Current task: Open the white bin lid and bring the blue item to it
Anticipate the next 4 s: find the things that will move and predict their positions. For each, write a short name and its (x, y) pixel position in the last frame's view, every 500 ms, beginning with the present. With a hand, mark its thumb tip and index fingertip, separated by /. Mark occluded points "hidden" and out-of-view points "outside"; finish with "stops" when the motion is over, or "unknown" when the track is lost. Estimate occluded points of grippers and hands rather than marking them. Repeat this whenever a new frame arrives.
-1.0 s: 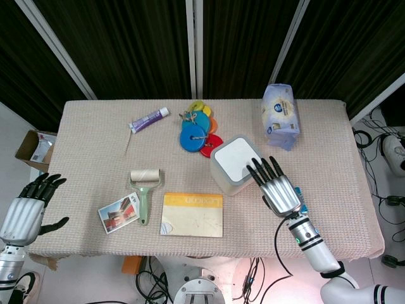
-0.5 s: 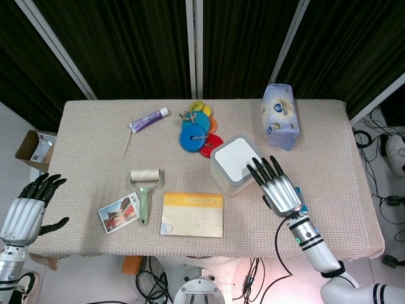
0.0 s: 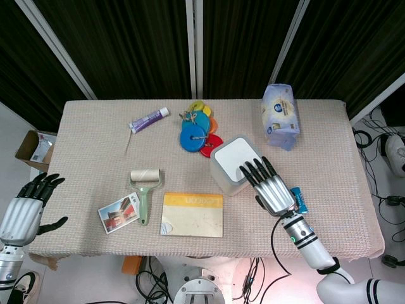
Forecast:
white bin lid: (237, 159) (237, 159) (230, 141) stops
small blue packet: (295, 201) (295, 201) (295, 201) (295, 201) (295, 201) (295, 202) (299, 201) (283, 172) (253, 162)
right robot hand: (256, 197)/(240, 167) (255, 197)/(240, 167) (277, 190)/(270, 156) (301, 215)/(295, 181) (298, 215)/(290, 184) (294, 214)/(289, 191) (296, 209)/(293, 189) (278, 181)/(276, 160) (250, 167)/(243, 138)

